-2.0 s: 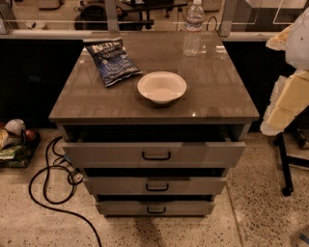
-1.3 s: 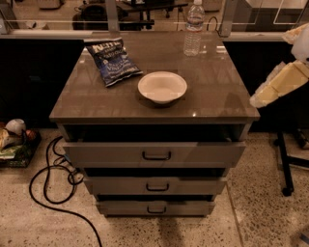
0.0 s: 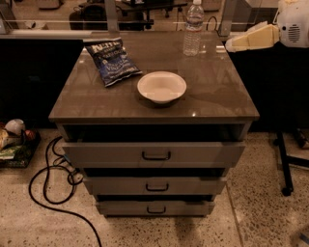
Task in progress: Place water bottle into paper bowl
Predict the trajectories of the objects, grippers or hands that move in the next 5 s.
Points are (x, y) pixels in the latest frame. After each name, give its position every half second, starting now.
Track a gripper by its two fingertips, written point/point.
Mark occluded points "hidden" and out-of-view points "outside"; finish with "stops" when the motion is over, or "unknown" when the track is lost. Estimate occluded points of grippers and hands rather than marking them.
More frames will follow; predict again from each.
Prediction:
robot gripper: (228, 46)/(279, 5) (217, 38)/(266, 4) (207, 30)/(253, 4) (197, 25)/(240, 5) (189, 25)/(228, 9) (182, 26)/(218, 13) (180, 28)/(213, 17) (179, 31)/(208, 21) (182, 31)/(198, 23) (183, 30)/(190, 24) (183, 30)/(189, 24)

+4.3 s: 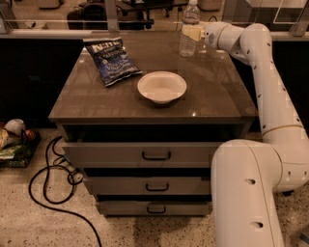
clear plastic water bottle: (190, 29) (188, 29) (187, 29) (191, 18) (194, 10) (200, 4) (212, 2) (202, 21) (192, 40) (185, 44) (178, 48)
robot gripper: (183, 30)/(191, 24) (183, 30)/(189, 24) (182, 30)/(188, 24) (186, 17)/(193, 11) (190, 7)/(197, 4) (193, 0)/(200, 0) outside outside (185, 43)/(194, 32) (178, 48)/(186, 36) (171, 52)/(179, 41)

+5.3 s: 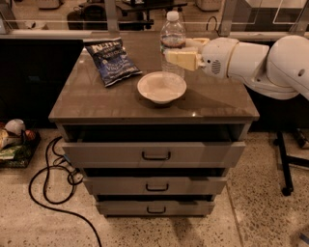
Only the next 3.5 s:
clear plastic water bottle: (173, 51) (169, 52) (168, 55) (167, 58) (167, 62) (164, 65) (162, 67) (160, 67)
robot gripper: (166, 55)/(174, 43) (163, 57)/(171, 45) (161, 59)/(169, 48) (161, 62)/(168, 51) (160, 66)/(168, 55) (157, 70)/(165, 58) (156, 72)/(163, 60) (154, 72)/(162, 60)

